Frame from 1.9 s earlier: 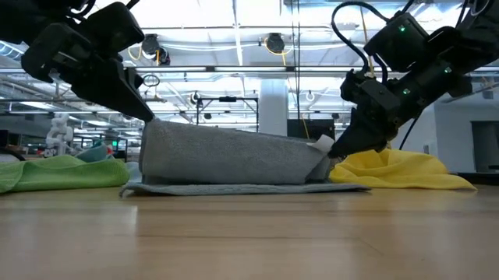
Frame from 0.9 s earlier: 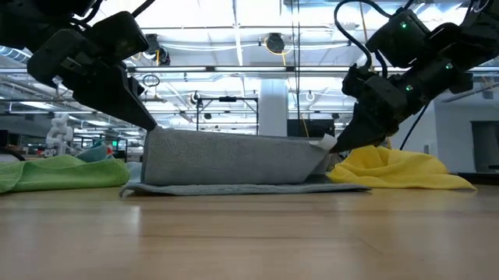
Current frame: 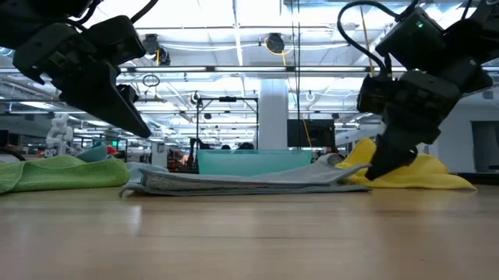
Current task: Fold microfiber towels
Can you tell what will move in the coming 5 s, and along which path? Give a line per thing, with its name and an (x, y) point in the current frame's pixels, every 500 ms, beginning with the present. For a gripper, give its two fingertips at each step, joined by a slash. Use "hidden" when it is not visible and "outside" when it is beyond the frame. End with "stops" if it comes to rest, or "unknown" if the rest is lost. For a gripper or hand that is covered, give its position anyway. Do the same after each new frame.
gray microfiber towel: (244, 182) (244, 182) (246, 180) (242, 180) (236, 174) (236, 174) (235, 173) (233, 172) (238, 178) (241, 184) (236, 185)
robot's left gripper: (148, 137)/(139, 133) (140, 122)/(121, 119) (161, 167)/(145, 178) (168, 150)/(167, 150) (157, 135)/(157, 135) (156, 139)/(155, 139) (160, 128)/(160, 129) (153, 124)/(152, 124) (147, 127)/(139, 128) (160, 152)/(155, 154) (136, 202)/(127, 202)
robot's right gripper: (371, 163)/(370, 175) (354, 154)/(354, 162) (339, 121)/(339, 133) (352, 143)/(351, 147) (366, 158)/(361, 158) (376, 164)/(374, 166) (371, 157)/(370, 158) (370, 156)/(369, 157) (369, 154)/(368, 156) (337, 125)/(338, 127) (280, 161)/(282, 162)

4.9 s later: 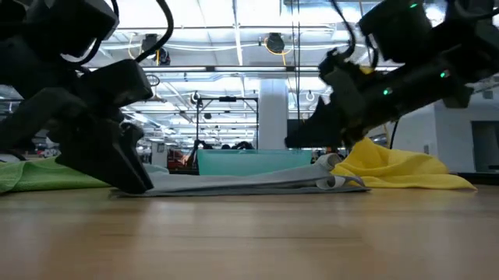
gray microfiber towel: (240, 184) (221, 187) (221, 188) (221, 189) (212, 190) (200, 191) (191, 192) (193, 191) (203, 183) (204, 176) (204, 172)
robot's left gripper: (144, 198)/(136, 200) (90, 127)/(52, 107) (118, 127)/(95, 124) (78, 158)/(44, 174) (103, 182)/(49, 212) (61, 139)/outside (35, 189)/outside (11, 224)/(4, 227) (129, 123)/(127, 124) (166, 121)/(164, 121) (174, 106)/(173, 106)
robot's right gripper: (284, 146)/(285, 148) (296, 194)/(297, 194) (301, 132)/(300, 134) (303, 117)/(303, 120) (307, 116)/(307, 119) (308, 117)/(307, 119) (306, 116)/(306, 119) (304, 113)/(304, 116) (239, 83)/(242, 89) (165, 95)/(182, 110) (166, 107)/(179, 119)

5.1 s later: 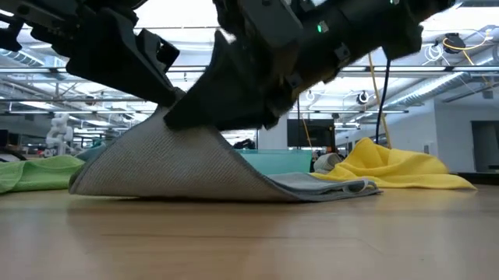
gray microfiber towel: (204, 171) (203, 170) (204, 168) (205, 165) (206, 162) (207, 163) (208, 166) (208, 167) (208, 164) (207, 162) (206, 160)
robot's left gripper: (175, 104)/(174, 104) (175, 104)/(161, 101) (109, 144)/(57, 150) (92, 143)/(49, 158) (109, 146)/(64, 170) (127, 173)/(97, 206) (119, 191)/(103, 208) (103, 205)/(102, 206) (107, 206)/(106, 207) stops
robot's right gripper: (167, 122)/(178, 131) (170, 138)/(171, 138) (175, 146)/(175, 146) (177, 136)/(178, 136) (192, 125)/(192, 126) (195, 128)/(196, 128) (200, 135)/(200, 135) (198, 136)/(199, 136) (183, 113)/(190, 117) (182, 109)/(184, 110) (183, 104)/(185, 106)

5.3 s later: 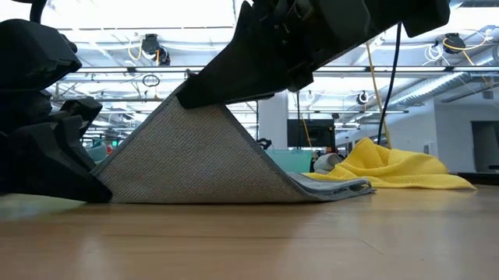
gray microfiber towel: (206, 159) (194, 148) (182, 136) (205, 131) (224, 128) (202, 129) (211, 151) (210, 166) (200, 159) (192, 153) (194, 161)
robot's left gripper: (107, 207)/(106, 207) (106, 192)/(105, 193) (83, 75)/(82, 75) (117, 10)/(117, 10) (182, 28)/(182, 28) (136, 21)/(136, 21) (147, 84)/(146, 83) (164, 142)/(164, 142) (150, 71)/(150, 70) (154, 97)/(154, 97) (165, 134)/(165, 134)
robot's right gripper: (179, 98)/(181, 100) (176, 90)/(176, 90) (158, 59)/(158, 59) (182, 43)/(183, 43) (214, 29)/(214, 29) (237, 23)/(237, 24) (239, 68)/(239, 68) (235, 109)/(235, 110) (230, 90)/(230, 90) (232, 80)/(232, 80) (240, 113)/(240, 114)

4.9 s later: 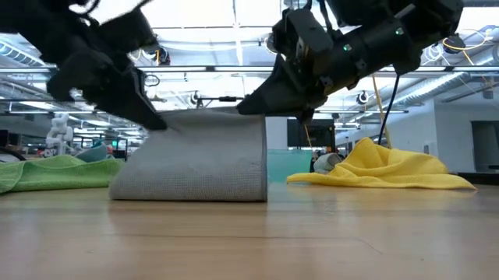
gray microfiber towel: (196, 165) (185, 144) (181, 137) (191, 148) (200, 159) (199, 166) (199, 172) (199, 176) (195, 179) (188, 182) (188, 183)
robot's left gripper: (165, 132)/(164, 132) (144, 41)/(143, 40) (94, 30)/(93, 29) (92, 51)/(90, 50) (128, 121)/(127, 121) (144, 144)/(144, 144) (132, 155)/(132, 155) (146, 156)/(145, 156) (139, 172)/(139, 172) (154, 162)/(152, 166) (164, 128)/(163, 127)
robot's right gripper: (239, 112)/(239, 112) (232, 93)/(232, 93) (232, 23)/(232, 23) (248, 33)/(248, 34) (237, 89)/(237, 89) (238, 112)/(238, 112) (237, 128)/(237, 128) (240, 136)/(240, 136) (241, 138)/(242, 139) (238, 135)/(246, 141) (235, 125)/(242, 132)

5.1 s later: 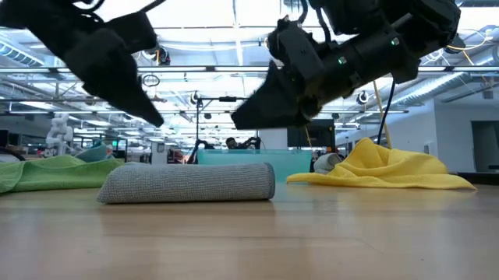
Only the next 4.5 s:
robot's left gripper: (160, 126)/(159, 124) (152, 159)/(152, 160) (174, 134)/(174, 135) (166, 125)/(164, 124) (156, 188)/(155, 190) (161, 163)/(160, 164) (148, 118)/(143, 116) (138, 122)/(129, 119) (142, 134)/(129, 134) (138, 141)/(125, 144)
robot's right gripper: (230, 115)/(236, 122) (183, 134)/(185, 136) (192, 191)/(192, 191) (174, 142)/(174, 143) (186, 154)/(187, 155) (194, 176)/(194, 176) (187, 121)/(187, 121) (211, 133)/(211, 133) (224, 130)/(224, 130) (227, 135)/(227, 135)

